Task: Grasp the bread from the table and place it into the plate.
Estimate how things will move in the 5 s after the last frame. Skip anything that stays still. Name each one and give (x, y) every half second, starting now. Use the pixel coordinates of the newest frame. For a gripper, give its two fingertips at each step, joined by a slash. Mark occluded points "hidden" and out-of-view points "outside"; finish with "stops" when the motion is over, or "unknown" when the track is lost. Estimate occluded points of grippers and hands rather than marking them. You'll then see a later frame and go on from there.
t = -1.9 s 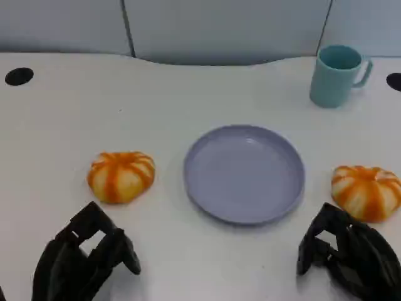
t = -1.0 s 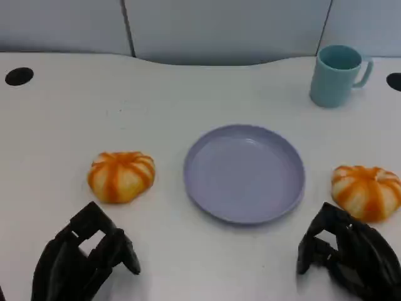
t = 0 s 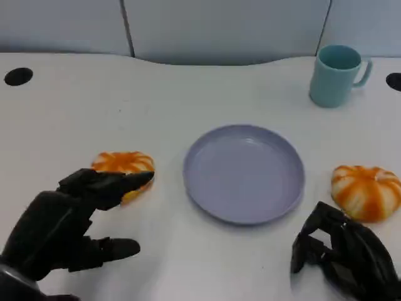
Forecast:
orange striped bread roll: (121, 177) (121, 177) (121, 177) (121, 177) (121, 177) (121, 177) (123, 175) (124, 174) (128, 173) (125, 159) (154, 142)
left gripper: (138, 248)/(153, 174) (120, 225)/(140, 146) (122, 229)/(142, 150) (124, 214)/(142, 142) (121, 206)/(142, 142) (120, 198)/(138, 140) (122, 192)/(133, 148) (124, 189)/(134, 153) (125, 193)/(136, 159) (126, 182)/(129, 146) (151, 169)/(157, 128)
right gripper: (294, 272)/(296, 248) (285, 270)/(288, 246) (286, 270)/(288, 247) (287, 274)/(289, 251) (287, 280)/(289, 255) (291, 283)/(292, 258) (293, 287)/(294, 261) (293, 288)/(294, 263) (295, 288)/(296, 262) stops

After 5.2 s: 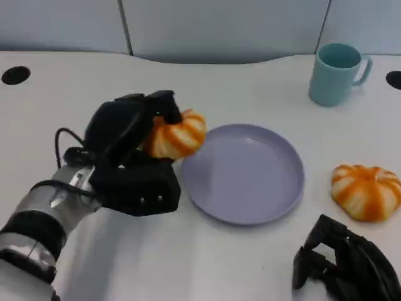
orange striped bread roll: (174, 135) (220, 139) (228, 152) (237, 166) (232, 168) stops
left gripper: (167, 163)/(177, 121) (205, 163)/(226, 126) (215, 174)/(237, 140) (225, 185)/(249, 154) (222, 189)/(253, 130) (216, 181)/(253, 117) (210, 187)/(243, 126) (180, 217)/(193, 168) (149, 248)/(144, 211) (138, 265)/(126, 233) (141, 273)/(129, 240)
right gripper: (297, 288)/(298, 262) (296, 287)/(297, 261) (292, 288)/(293, 261) (288, 288)/(289, 262) (288, 288)/(290, 262) (289, 286)/(291, 260) (290, 286)/(291, 260) (291, 283)/(293, 257) (293, 281)/(294, 255) (296, 279)/(298, 254) (300, 278)/(302, 253)

